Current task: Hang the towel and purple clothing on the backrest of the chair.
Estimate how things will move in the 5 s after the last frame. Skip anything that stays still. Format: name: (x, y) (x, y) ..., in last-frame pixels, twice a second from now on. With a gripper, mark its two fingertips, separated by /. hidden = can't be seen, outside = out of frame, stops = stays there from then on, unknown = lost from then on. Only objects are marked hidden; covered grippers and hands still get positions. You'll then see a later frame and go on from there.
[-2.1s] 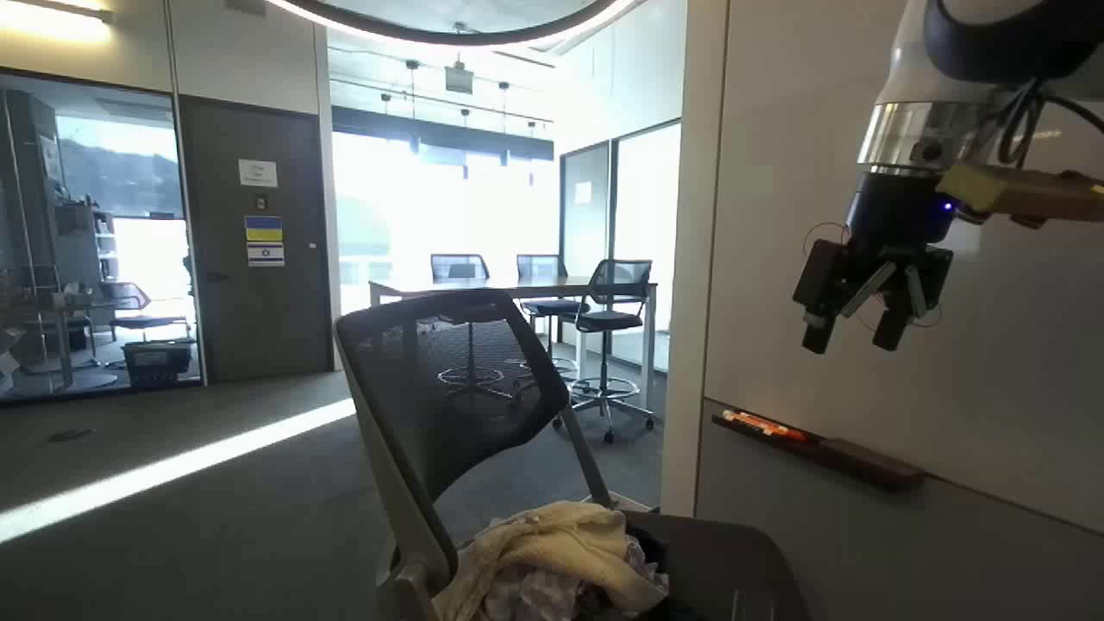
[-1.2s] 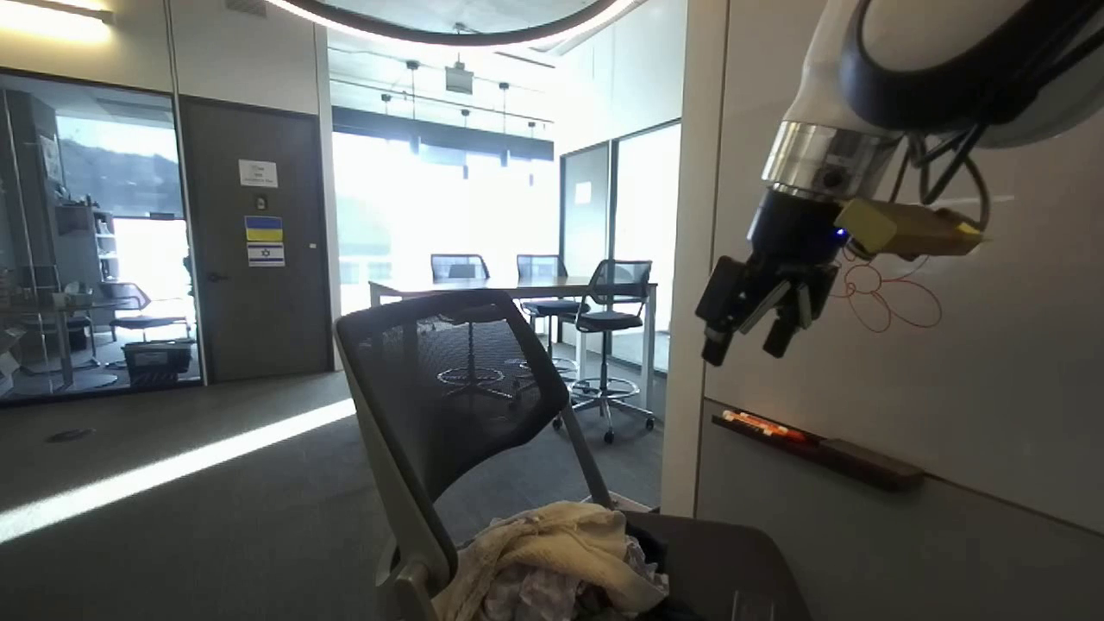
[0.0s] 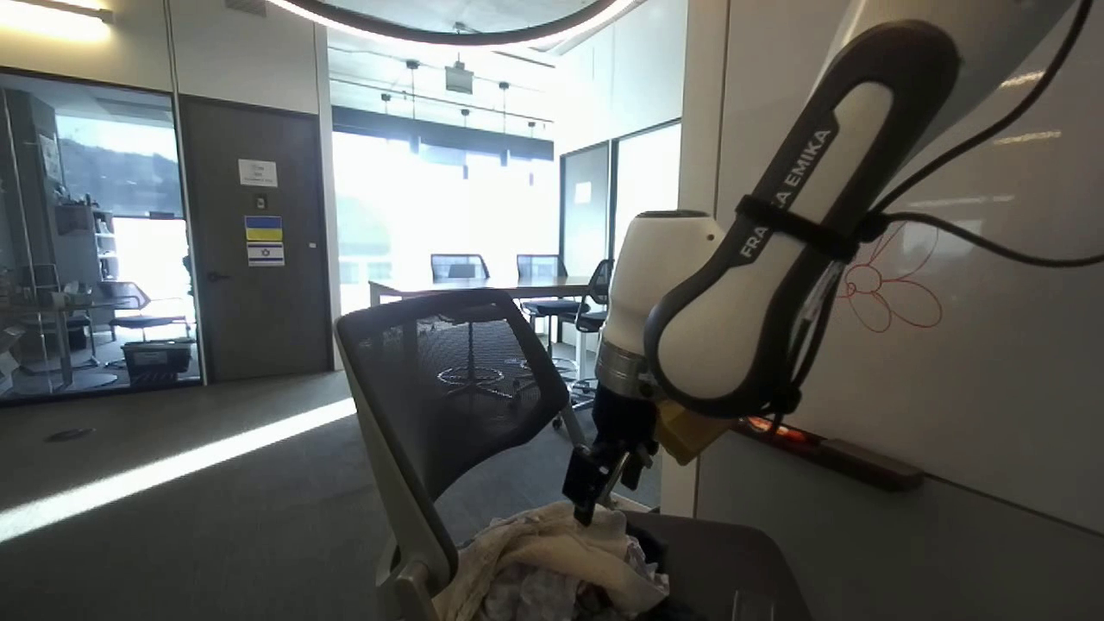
cream towel: (542, 559) (542, 560) (540, 571) (537, 567) (536, 526) (577, 395) (544, 298) (468, 232) (378, 258) (405, 287) (445, 304)
purple patterned clothing: (552, 581) (552, 581) (554, 583) (556, 580) (579, 559) (592, 531) (578, 541) (552, 571) stops
gripper: (625, 486)/(583, 520) (601, 523)/(557, 557) (592, 560)/(568, 580) (584, 562)/(579, 566) (594, 453)/(589, 455) (617, 286)/(611, 286) (594, 169)/(588, 169) (479, 98)/(472, 100) (357, 125)/(350, 129) (434, 174)/(428, 178) (476, 184)/(471, 188)

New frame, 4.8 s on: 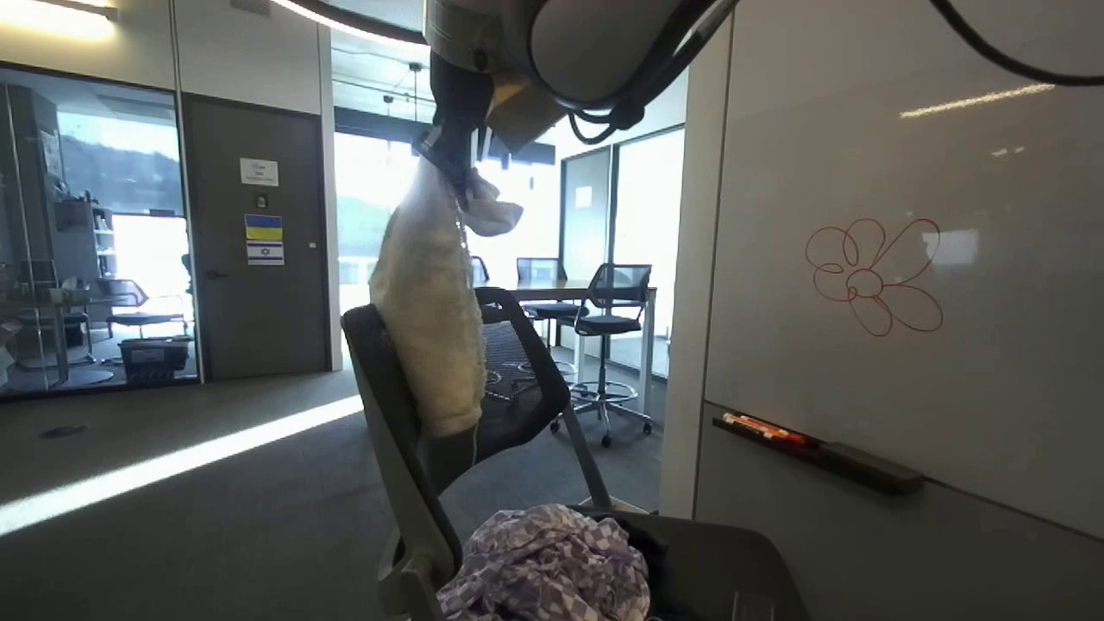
cream towel: (433, 304) (464, 304) (462, 317) (452, 324) (453, 323) (452, 321) (440, 321) (417, 324) (397, 376) stops
gripper: (461, 177)/(456, 181) (466, 183)/(461, 187) (460, 190)/(455, 195) (445, 193)/(440, 198) (447, 193)/(443, 198) (445, 188)/(439, 195) (430, 187)/(426, 192) (423, 182)/(397, 201) (370, 125)/(292, 148) (407, 187)/(335, 215) (491, 293)/(426, 317)

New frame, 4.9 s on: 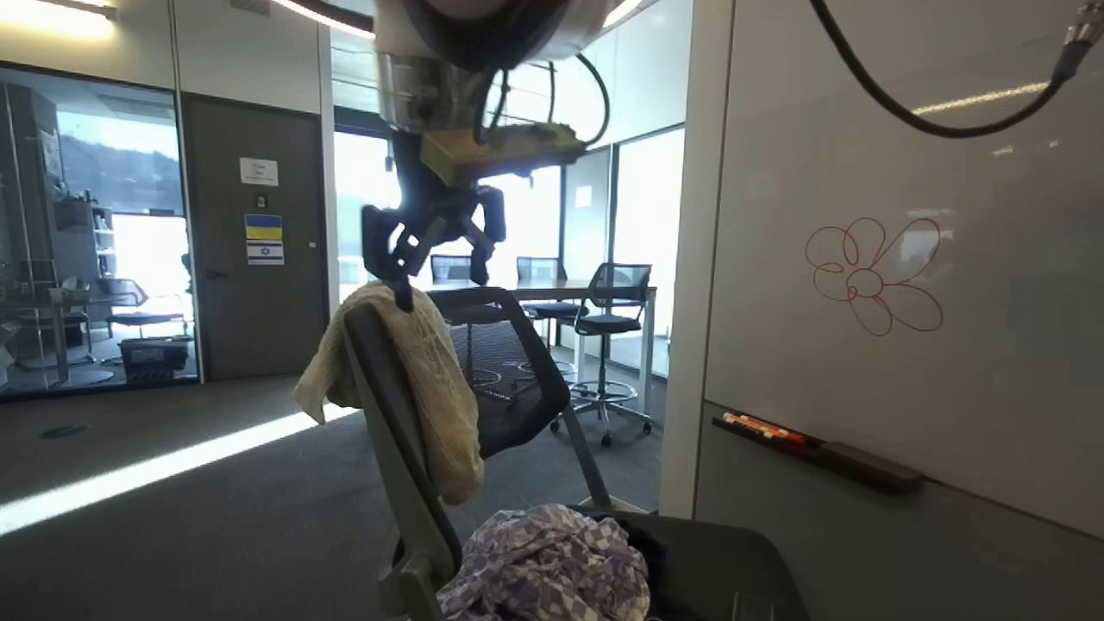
purple patterned clothing: (549, 569) (549, 569) (549, 569) (548, 570) (547, 572) (547, 573) (545, 574) (544, 575) (545, 555) (550, 504) (556, 386)
dark navy clothing: (624, 568) (624, 568) (624, 568) (624, 568) (624, 568) (624, 568) (623, 569) (622, 570) (620, 560) (618, 533) (618, 443)
gripper: (474, 280)/(407, 305) (581, 381)/(524, 402) (638, 493)/(584, 521) (630, 528)/(583, 567) (620, 532)/(574, 570) (599, 522)/(552, 558) (593, 575)/(547, 614) (581, 596)/(555, 616) (585, 562)/(577, 567) (608, 422)/(600, 425) (596, 280)/(588, 282)

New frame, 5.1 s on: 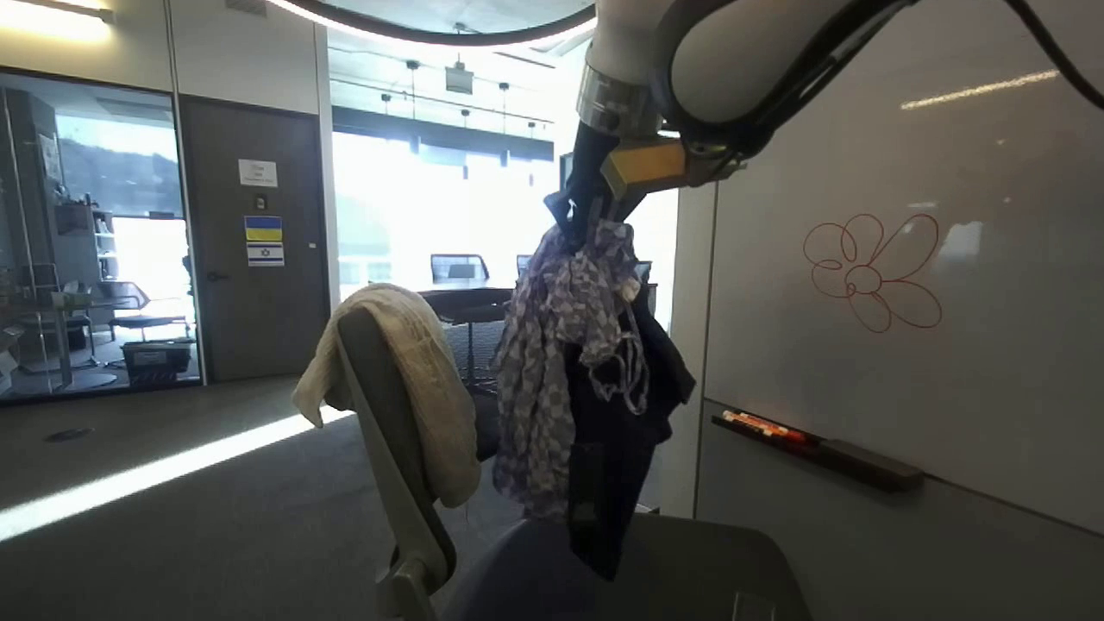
purple patterned clothing: (557, 354) (497, 311) (464, 300) (441, 302) (433, 305) (413, 307) (381, 307) (391, 394) (376, 409) stops
dark navy clothing: (618, 417) (548, 368) (529, 342) (514, 336) (508, 338) (499, 338) (485, 336) (483, 354) stops
gripper: (583, 252)/(574, 254) (515, 197)/(507, 201) (460, 181)/(452, 185) (420, 190)/(413, 195) (413, 197)/(406, 202) (360, 205)/(352, 209) (315, 198)/(281, 211) (361, 158)/(294, 177) (435, 153)/(366, 163) (527, 199)/(458, 203) (609, 252)/(537, 250)

